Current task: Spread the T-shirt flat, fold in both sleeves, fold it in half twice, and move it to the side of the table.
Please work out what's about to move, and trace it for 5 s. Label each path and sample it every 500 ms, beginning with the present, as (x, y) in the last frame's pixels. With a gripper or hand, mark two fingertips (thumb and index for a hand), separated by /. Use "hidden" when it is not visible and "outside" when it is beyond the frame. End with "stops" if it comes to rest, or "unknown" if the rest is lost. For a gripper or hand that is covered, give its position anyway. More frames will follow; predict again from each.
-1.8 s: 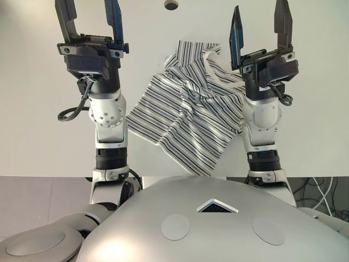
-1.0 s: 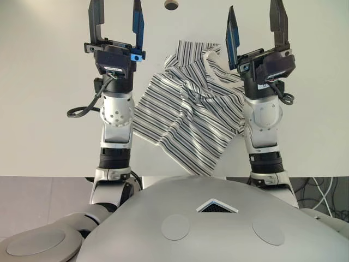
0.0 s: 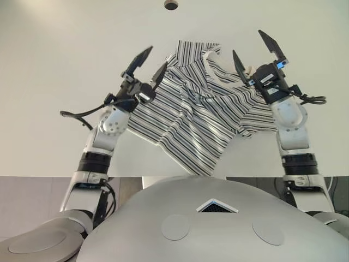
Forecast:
black and white striped T-shirt: (201, 105) (203, 103) (205, 100) (207, 99) (208, 99) (207, 101) (211, 106) (214, 109) (215, 110) (216, 109) (216, 107)
left gripper: (153, 46)/(167, 61) (158, 73)/(168, 88) (164, 100)/(168, 115) (170, 77)/(178, 94) (178, 62)/(186, 79) (183, 70)/(184, 83) (181, 84)/(182, 99) (169, 73)/(176, 89) (145, 22)/(162, 42) (134, 36)/(150, 48) (124, 50)/(138, 54)
right gripper: (233, 50)/(258, 30) (228, 52)/(244, 31) (222, 53)/(230, 31) (220, 83)/(229, 60) (219, 119)/(229, 95) (229, 146)/(231, 125) (245, 154)/(245, 133) (256, 143)/(258, 120) (258, 102)/(272, 76) (243, 82)/(256, 58) (227, 62)/(241, 39)

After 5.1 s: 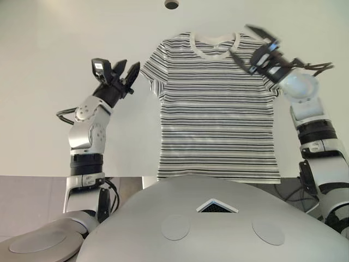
left gripper: (127, 60)/(140, 62) (136, 64)/(148, 67) (144, 66)/(153, 68) (151, 67)/(155, 69) (170, 67)/(173, 69) (195, 53)/(202, 55) (173, 28)/(182, 32) (145, 53)/(155, 63) (150, 55)/(160, 66) (152, 56)/(161, 67) (153, 55)/(163, 66)
right gripper: (229, 50)/(246, 25) outside outside outside (335, 0)/(348, 0) (315, 25)/(338, 18) (295, 68)/(320, 61) (277, 82)/(291, 81) (278, 71)/(286, 70) (278, 71)/(283, 69) (278, 75)/(280, 64)

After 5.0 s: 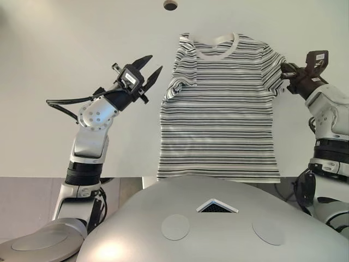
left gripper: (153, 55)/(162, 66) (157, 55)/(166, 66) (160, 57)/(169, 68) (151, 125)/(153, 134) (156, 163)/(153, 171) (160, 174)/(155, 180) (163, 175)/(159, 179) (164, 176)/(162, 178) stops
right gripper: (280, 76)/(281, 64) (251, 57)/(257, 55) (231, 64)/(239, 57) (272, 127)/(277, 119) (288, 154)/(290, 145) (287, 152)/(289, 143) (285, 149)/(287, 141) (284, 162)/(285, 153) (287, 173)/(285, 161) (284, 172)/(280, 159) (276, 182)/(272, 168)

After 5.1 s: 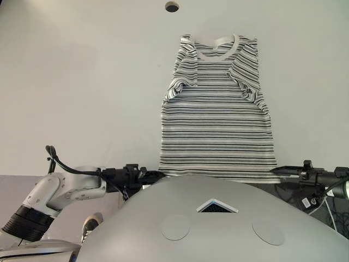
black and white striped T-shirt: (217, 110) (217, 110) (217, 109) (214, 109) (203, 117) (204, 101) (201, 95) (198, 90) (199, 89) (236, 99) (183, 97)
blue and white label card: hidden (21, 24) (21, 24) (21, 24) (23, 23) (29, 17) hidden hidden hidden hidden hidden
blue and white label card: hidden (1, 33) (12, 39) (13, 38) (20, 22) (29, 17) hidden hidden hidden hidden hidden
left gripper: (166, 174)/(164, 176) (165, 168)/(163, 170) (166, 158)/(164, 161) (157, 159)/(156, 162) (139, 167)/(138, 170) (140, 76)/(142, 81) (126, 38)/(138, 49) (113, 0)/(134, 17) (109, 0)/(146, 0) (104, 0)/(138, 0) (131, 0)/(151, 18)
right gripper: (274, 185)/(270, 171) (269, 177)/(268, 175) (270, 173)/(268, 169) (277, 161)/(274, 157) (283, 145)/(282, 140) (273, 81)/(277, 77) (268, 41)/(282, 39) (263, 0)/(286, 0) (224, 69)/(223, 54) (262, 102)/(265, 92) (210, 110)/(207, 96)
human hand: outside outside (14, 31)/(13, 49) (11, 31)/(7, 47) (17, 17)/(15, 31) (22, 21)/(20, 27) outside outside outside outside outside

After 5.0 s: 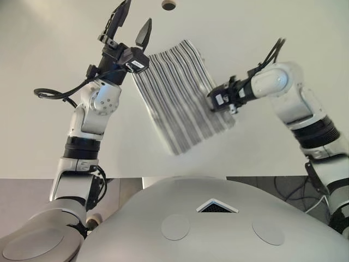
black and white striped T-shirt: (183, 97) (182, 100) (181, 104) (181, 106) (181, 105) (180, 104) (179, 104) (178, 104) (182, 110) (190, 121) (197, 133)
left gripper: (131, 0)/(151, 18) (143, 53)/(154, 70) (154, 105)/(157, 122) (165, 139)/(162, 153) (164, 144)/(162, 151) (162, 144)/(160, 148) (161, 144)/(159, 148) (159, 144)/(157, 148) (162, 145)/(160, 149) (167, 148)/(165, 151) (172, 150)/(170, 153)
right gripper: (210, 110)/(207, 96) (224, 112)/(224, 97) (238, 114)/(242, 98) (246, 118)/(252, 102) (246, 132)/(247, 115) (238, 130)/(234, 111) (226, 132)/(221, 116) (215, 134)/(208, 121) (217, 139)/(210, 130) (229, 147)/(224, 140) (240, 154)/(237, 151)

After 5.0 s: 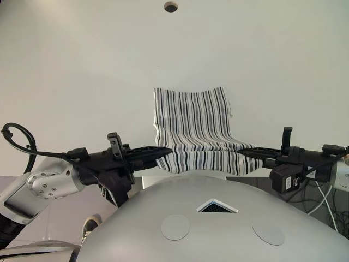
black and white striped T-shirt: (197, 133) (195, 124) (193, 115) (193, 104) (194, 93) (196, 84) (198, 83) (202, 80) (253, 72) (323, 68) (327, 71)
left gripper: (172, 150)/(170, 153) (162, 126)/(162, 133) (153, 102)/(154, 113) (152, 85)/(158, 101) (153, 69)/(164, 91) (156, 58)/(171, 84) (155, 52)/(174, 78) (115, 11)/(154, 41) (98, 7)/(143, 32) (98, 11)/(142, 30) (97, 2)/(141, 12)
right gripper: (240, 154)/(237, 151) (228, 128)/(228, 126) (216, 102)/(219, 100) (214, 90)/(220, 87) (215, 81)/(224, 76) (217, 71)/(228, 65) (218, 65)/(224, 53) (195, 68)/(198, 57) (244, 68)/(248, 60) (301, 52)/(309, 47) (259, 15)/(273, 13)

